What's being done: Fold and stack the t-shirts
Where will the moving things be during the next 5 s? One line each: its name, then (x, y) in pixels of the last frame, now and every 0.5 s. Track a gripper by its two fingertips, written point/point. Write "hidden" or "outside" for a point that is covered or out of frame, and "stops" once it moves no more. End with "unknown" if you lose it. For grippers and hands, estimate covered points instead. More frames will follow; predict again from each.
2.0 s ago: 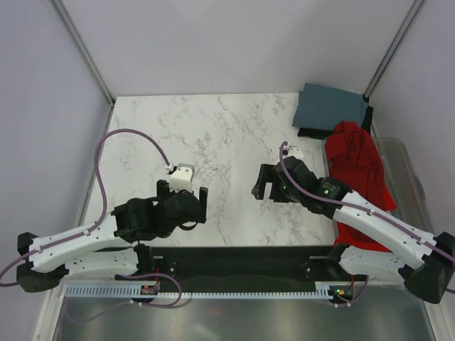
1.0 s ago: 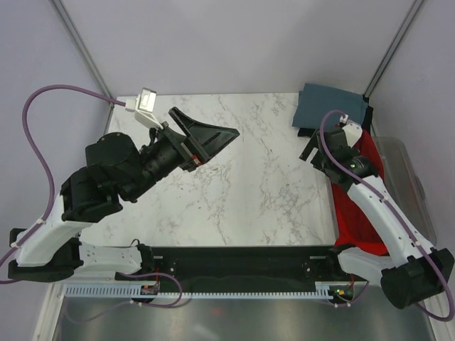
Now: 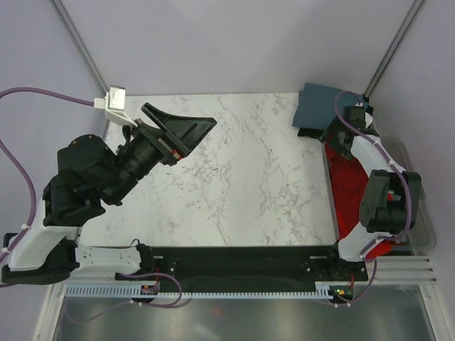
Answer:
dark red t-shirt: (356, 163) (355, 162) (320, 134) (226, 71) (221, 107) (217, 137) (217, 137) (217, 138) (213, 138) (209, 138) (211, 150)
robot's left gripper: (201, 130)/(215, 120) (178, 170)/(194, 166) (162, 192)/(184, 194) (158, 200)/(179, 201) (148, 199)/(169, 198) (165, 194)/(191, 194) (152, 182)/(173, 171) (146, 159)/(157, 149) (153, 146)/(158, 141) (152, 129)/(152, 129) (122, 116)/(122, 116)
robot's right gripper: (324, 143)/(342, 154) (338, 146)/(338, 146) (289, 70)/(289, 70) (284, 50)/(298, 58) (279, 152)/(297, 163) (256, 147)/(276, 153) (256, 144)/(275, 146) (271, 159)/(271, 159) (269, 162)/(269, 162) (273, 156)/(273, 156) (295, 144)/(295, 144)

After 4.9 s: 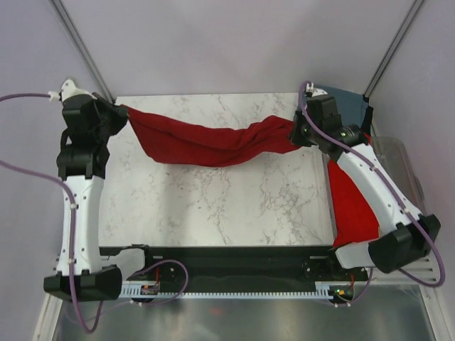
dark red t-shirt: (206, 141) (231, 185) (236, 194) (236, 194) (236, 194) (237, 183) (246, 169) (247, 180) (245, 190) stops
robot's left gripper: (125, 108)/(125, 108) (124, 165)/(143, 149) (141, 180)/(159, 169) (144, 184)/(161, 175) (147, 183)/(164, 175) (147, 183)/(164, 175) (145, 183)/(162, 175) (159, 187)/(172, 179) (199, 188)/(214, 186) (212, 187)/(225, 186) (229, 186)/(229, 186)
robot's right gripper: (291, 137)/(291, 137) (290, 191)/(310, 198) (264, 170)/(285, 174) (236, 142)/(254, 141) (238, 144)/(244, 143) (235, 113)/(235, 113) (313, 89)/(313, 89) (291, 188)/(291, 188) (288, 192)/(288, 192) (285, 197)/(285, 197) (285, 198)/(285, 198)

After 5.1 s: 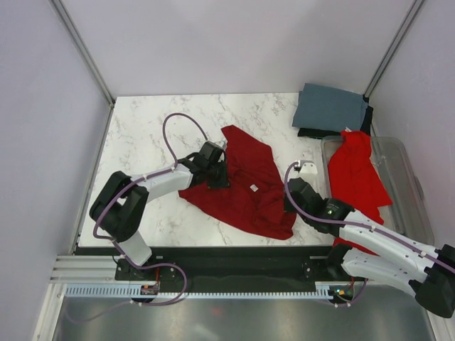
dark red t-shirt: (245, 190) (244, 188) (248, 189) (249, 192) (250, 193) (249, 191) (248, 182) (254, 165) (250, 192) (255, 207) (239, 195)
robot's left gripper: (230, 186)/(230, 186) (201, 156)/(201, 156) (179, 194)/(191, 192) (207, 189)/(218, 187) (217, 188)/(226, 187) (221, 188)/(221, 188) (202, 169)/(202, 169) (126, 142)/(126, 142) (74, 154)/(74, 154) (8, 162)/(8, 162) (133, 97)/(133, 97)
robot's right gripper: (285, 198)/(285, 198) (304, 162)/(304, 162) (343, 169)/(343, 169) (335, 184)/(335, 184) (331, 183)/(331, 183) (330, 183)/(330, 183) (328, 174)/(328, 174) (387, 104)/(387, 104) (406, 108)/(406, 108) outside (309, 33)/(309, 33)

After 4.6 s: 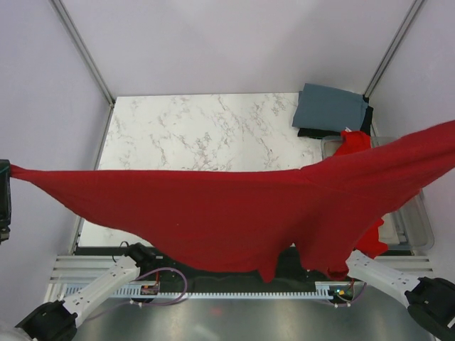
dark red t-shirt: (256, 209) (237, 194) (222, 181) (222, 179) (222, 175) (224, 158) stops
robot's left gripper: (5, 155)/(5, 155) (142, 97)/(142, 97) (145, 117)/(156, 113) (146, 162)/(157, 156) (159, 173)/(167, 166) (162, 145)/(169, 139) (133, 170)/(147, 152) (137, 208)/(146, 191) (140, 200)/(144, 190) (143, 194)/(143, 194) (143, 195)/(143, 195)
robot's right gripper: outside (285, 48)/(285, 48) (276, 89)/(298, 89) (265, 118)/(287, 120) (258, 146)/(276, 150) (259, 123)/(276, 129) (260, 130)/(281, 135) (280, 201)/(301, 208) (280, 205)/(301, 212) (274, 217)/(292, 223) (271, 228)/(273, 228)

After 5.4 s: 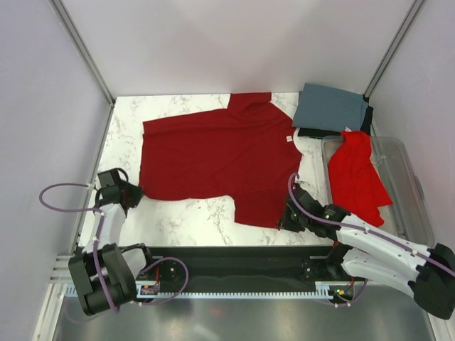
dark red t-shirt: (225, 158) (222, 159) (217, 157) (218, 153) (219, 150) (220, 148) (220, 147) (220, 147) (220, 147) (220, 143) (224, 163)
robot's left gripper: (143, 192)/(143, 192) (140, 186)/(140, 186) (140, 187)/(140, 187) (140, 180)/(140, 180) (139, 170)/(139, 170) (137, 160)/(147, 149) (130, 180)/(143, 164) (138, 198)/(147, 180) (136, 192)/(142, 178) (139, 163)/(139, 163) (132, 180)/(132, 180)
robot's right gripper: (278, 224)/(278, 224) (281, 222)/(281, 222) (277, 187)/(277, 187) (275, 146)/(275, 146) (273, 128)/(273, 128) (262, 119)/(281, 119) (276, 153)/(298, 157) (284, 177)/(301, 182) (288, 175)/(297, 178) (290, 175)/(290, 175) (300, 184)/(300, 184)

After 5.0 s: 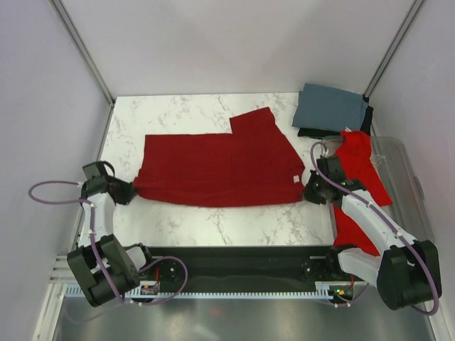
dark red t-shirt: (225, 165) (229, 178) (229, 180) stops
robot's left gripper: (136, 191)/(136, 191) (138, 211)/(144, 189) (128, 192)/(141, 173) (143, 189)/(160, 176) (144, 188)/(161, 175) (144, 188)/(160, 175) (137, 150)/(150, 140) (143, 149)/(153, 141) (146, 148)/(155, 142) (153, 146)/(156, 145) (154, 144)/(154, 144)
robot's right gripper: (301, 197)/(301, 197) (296, 203)/(312, 214) (284, 165)/(304, 172) (255, 114)/(273, 115) (264, 117)/(279, 119) (267, 120)/(267, 120) (254, 134)/(254, 134) (254, 133)/(254, 133) (255, 133)/(255, 133) (255, 133)/(255, 133) (254, 127)/(254, 127)

